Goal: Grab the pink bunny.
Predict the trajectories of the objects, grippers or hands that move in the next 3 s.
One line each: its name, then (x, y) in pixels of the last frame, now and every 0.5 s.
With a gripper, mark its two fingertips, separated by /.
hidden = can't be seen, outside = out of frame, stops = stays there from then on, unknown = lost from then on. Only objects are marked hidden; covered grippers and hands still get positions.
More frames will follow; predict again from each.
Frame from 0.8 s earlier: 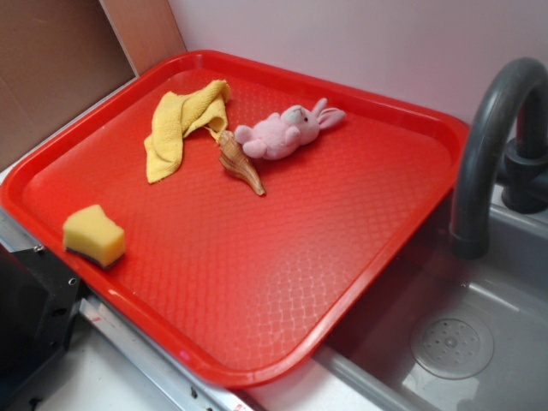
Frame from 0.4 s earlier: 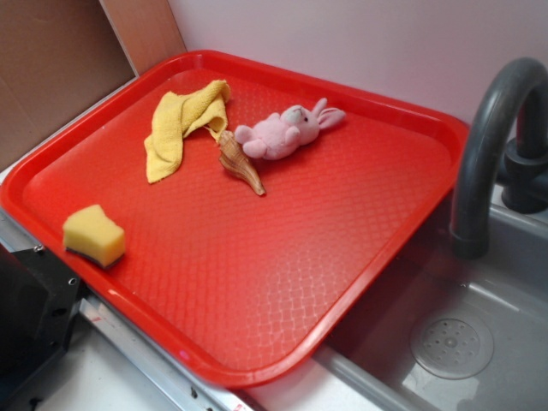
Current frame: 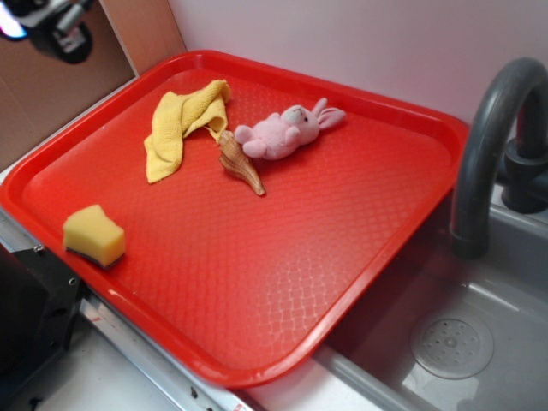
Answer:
pink plush bunny: (285, 132) (285, 132) (285, 132) (285, 132) (285, 135) (246, 99) (181, 38)
robot's right gripper: (36, 38)/(82, 54) (161, 34)/(210, 53) (232, 47)/(279, 64) (271, 107)/(310, 123) (289, 140)/(323, 160) (276, 144)/(302, 161) (203, 41)/(235, 54)

